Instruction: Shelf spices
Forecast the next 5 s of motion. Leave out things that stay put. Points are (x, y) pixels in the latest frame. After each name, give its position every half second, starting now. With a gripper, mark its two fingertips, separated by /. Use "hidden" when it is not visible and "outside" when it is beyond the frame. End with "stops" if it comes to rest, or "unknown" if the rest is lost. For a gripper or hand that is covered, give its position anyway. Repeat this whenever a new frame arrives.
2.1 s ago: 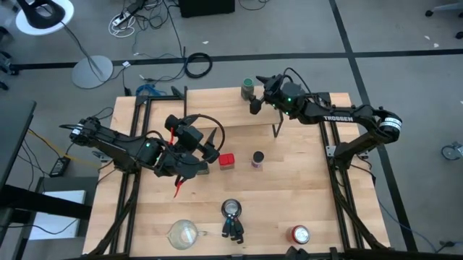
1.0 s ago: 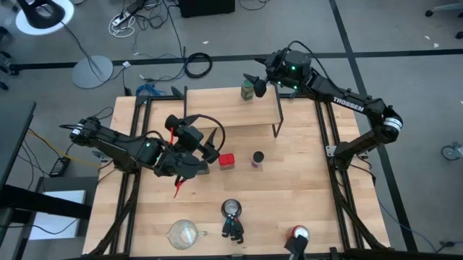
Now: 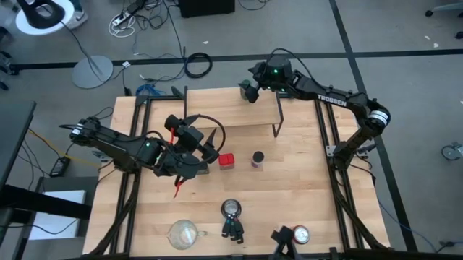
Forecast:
green-lidded spice jar: (245, 89) (245, 89) (245, 88) (246, 88) (247, 88) (247, 88) (247, 87) (255, 102) (264, 121) (273, 140) (279, 150)
robot's left gripper: (200, 114)/(216, 127) (201, 115)/(216, 128) (201, 115)/(216, 128) (201, 115)/(216, 128) (201, 115)/(216, 128) (201, 115)/(216, 128) (201, 115)/(216, 128) (201, 115)/(216, 128) (202, 121)/(217, 134) (204, 125)/(218, 138) (206, 128)/(219, 141)
robot's right gripper: (239, 85)/(248, 71) (238, 86)/(247, 72) (237, 85)/(246, 71) (238, 84)/(247, 71) (240, 86)/(249, 73) (242, 86)/(249, 77) (243, 85)/(248, 78) (249, 81)/(255, 73) (261, 110)/(267, 102) (272, 139)/(279, 133) (278, 147)/(286, 143)

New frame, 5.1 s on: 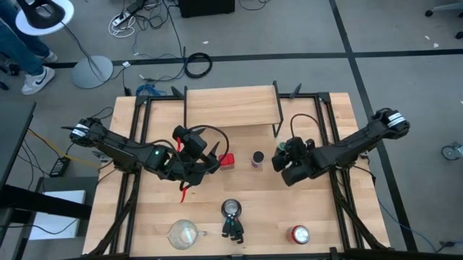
robot's left gripper: (206, 128)/(219, 141) (206, 128)/(219, 141) (206, 127)/(219, 140) (207, 123)/(219, 136) (213, 123)/(224, 138) (237, 129)/(243, 148) (235, 136)/(240, 152) (193, 126)/(198, 139) (171, 123)/(175, 134) (187, 138)/(189, 149) (201, 145)/(205, 157)
robot's right gripper: (278, 149)/(286, 145) (280, 154)/(289, 151) (278, 157)/(292, 152) (275, 151)/(289, 144) (280, 135)/(290, 127) (283, 128)/(284, 128) (282, 134)/(282, 134) (303, 126)/(303, 126) (312, 122)/(312, 122) (309, 126)/(309, 126) (308, 128)/(308, 128)

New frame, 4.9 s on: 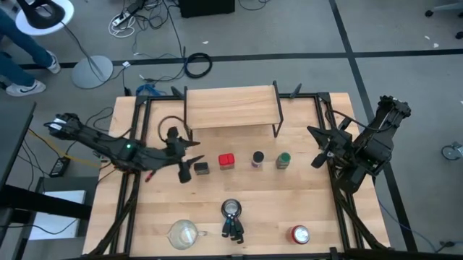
black-lidded spice tin: (202, 168) (202, 168) (202, 168) (202, 168) hidden hidden (211, 144) (208, 120) (206, 102) (203, 99) (200, 95)
robot's left gripper: (201, 143)/(204, 155) (199, 159)/(201, 170) (198, 159)/(200, 173) (198, 160)/(200, 175) (201, 162)/(202, 176) (203, 166)/(204, 173) (209, 154)/(210, 160) (207, 112)/(209, 118) (198, 92)/(200, 98) (202, 94)/(202, 100) (199, 91)/(200, 97)

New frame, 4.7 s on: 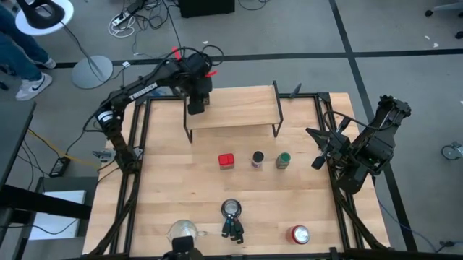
black-lidded spice tin: (203, 98) (198, 93) (195, 92) (195, 92) (195, 92) (195, 92) hidden hidden hidden (195, 92) (195, 92)
robot's left gripper: (201, 95)/(202, 100) (196, 90)/(197, 95) (193, 89)/(194, 94) (194, 88)/(196, 95) (196, 89)/(198, 97) (196, 74)/(201, 88) (196, 93)/(197, 98) (192, 100)/(192, 100) (191, 98)/(191, 98) (190, 95)/(190, 95) (202, 113)/(202, 114)

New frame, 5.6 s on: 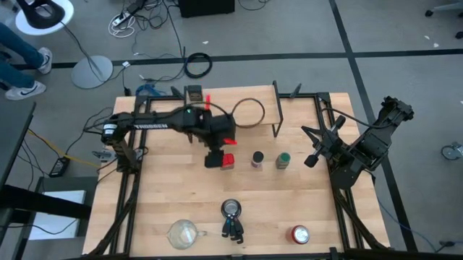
robot's left gripper: (224, 142)/(224, 154) (229, 152)/(230, 167) (228, 154)/(230, 168) (225, 157)/(227, 171) (227, 159)/(228, 172) (227, 163)/(228, 169) (226, 166)/(226, 167) (228, 167)/(228, 174) (230, 161)/(231, 176) (227, 154)/(229, 156) (243, 178)/(243, 178)

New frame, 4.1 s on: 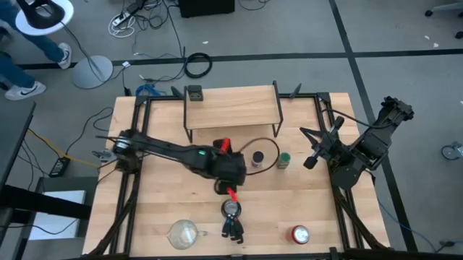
robot's left gripper: (233, 157)/(235, 171) (229, 158)/(229, 159) (243, 183)/(244, 184) (221, 181)/(233, 187) (219, 171)/(236, 174) (224, 180)/(241, 182) (215, 178)/(234, 180) (218, 175)/(237, 176) (220, 177)/(238, 178) (221, 174)/(239, 176) (226, 174)/(238, 176)
robot's right gripper: (301, 129)/(301, 129) (300, 130)/(300, 129) (298, 132)/(298, 131) (295, 135)/(295, 134) (292, 140)/(292, 140) (288, 146)/(288, 146) (287, 150)/(287, 149) stops

